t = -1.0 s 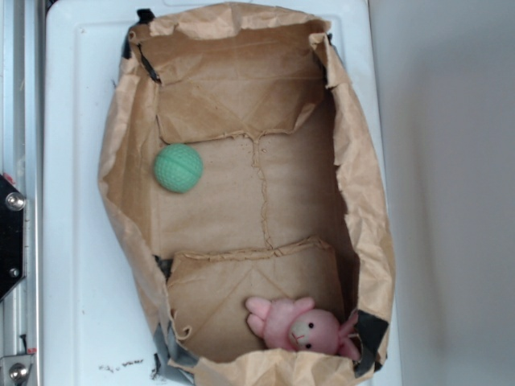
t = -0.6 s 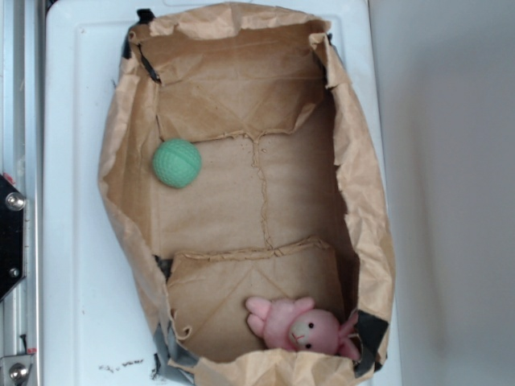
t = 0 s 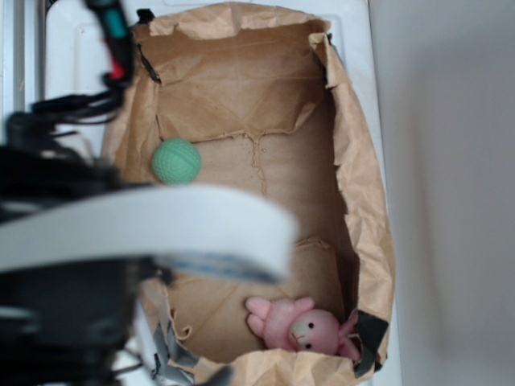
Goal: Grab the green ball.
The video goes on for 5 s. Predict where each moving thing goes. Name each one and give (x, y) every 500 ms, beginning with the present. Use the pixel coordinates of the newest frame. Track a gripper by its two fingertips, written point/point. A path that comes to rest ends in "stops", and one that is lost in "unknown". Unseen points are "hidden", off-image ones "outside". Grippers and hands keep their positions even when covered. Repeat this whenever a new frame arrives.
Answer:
robot's right gripper: (112, 210)/(124, 332) (224, 187)/(231, 285) (231, 139)/(244, 222) (230, 135)/(247, 216) (228, 130)/(243, 210) (248, 75)/(254, 155) (236, 73)/(235, 151) (203, 85)/(202, 161) (198, 109)/(199, 182) (191, 113)/(189, 186) (202, 121)/(201, 194)

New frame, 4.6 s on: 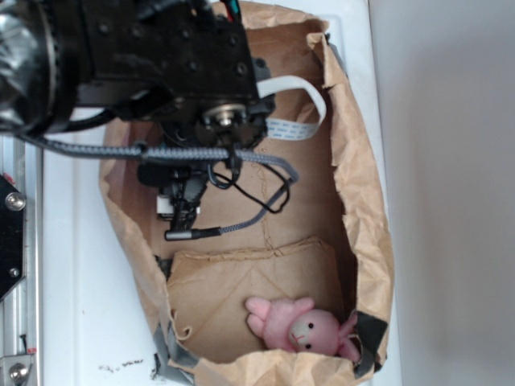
green dimpled ball: (176, 162) (176, 162) (176, 162) hidden hidden hidden hidden hidden (199, 184) (219, 194) (229, 198)
robot's right gripper: (194, 113)/(191, 187) (203, 122)/(203, 195) (199, 133)/(198, 204) (196, 139)/(195, 208) (200, 146)/(199, 215) (202, 153)/(201, 217) (201, 164)/(202, 207) (201, 171)/(203, 209) (221, 176)/(226, 219) (237, 177)/(243, 223) (250, 163)/(260, 212)

